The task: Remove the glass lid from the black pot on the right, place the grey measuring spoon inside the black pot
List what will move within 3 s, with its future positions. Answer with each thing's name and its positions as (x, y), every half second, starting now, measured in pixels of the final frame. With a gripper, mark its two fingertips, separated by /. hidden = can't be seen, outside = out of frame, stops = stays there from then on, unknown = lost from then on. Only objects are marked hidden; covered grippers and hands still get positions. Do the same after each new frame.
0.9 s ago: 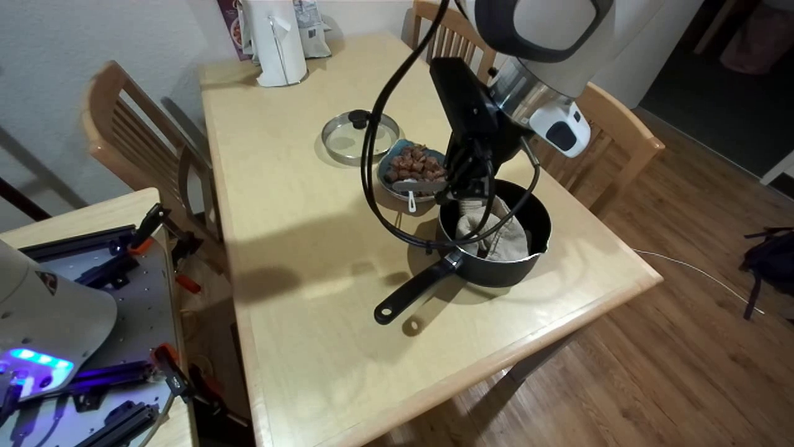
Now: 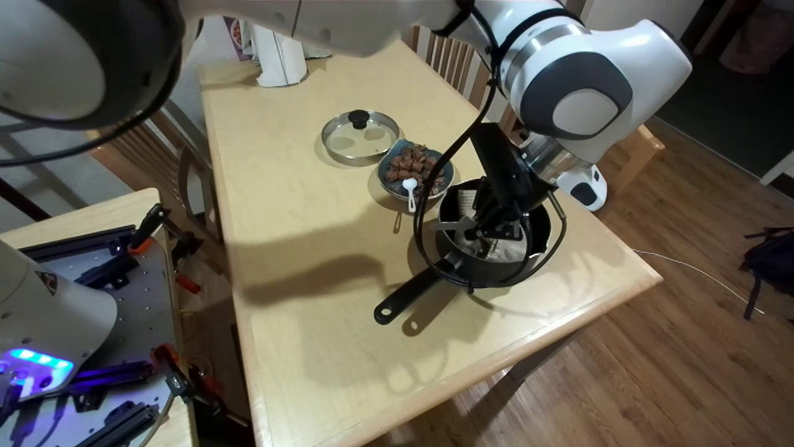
grey measuring spoon: (462, 227) (453, 221) (452, 215) (452, 213) (446, 217) stops
gripper: (470, 239)/(469, 237) (461, 226)/(460, 225) (452, 240)/(448, 230) (465, 245)/(454, 214) (474, 247)/(459, 206) (490, 209)/(481, 173) (498, 178)/(493, 149)

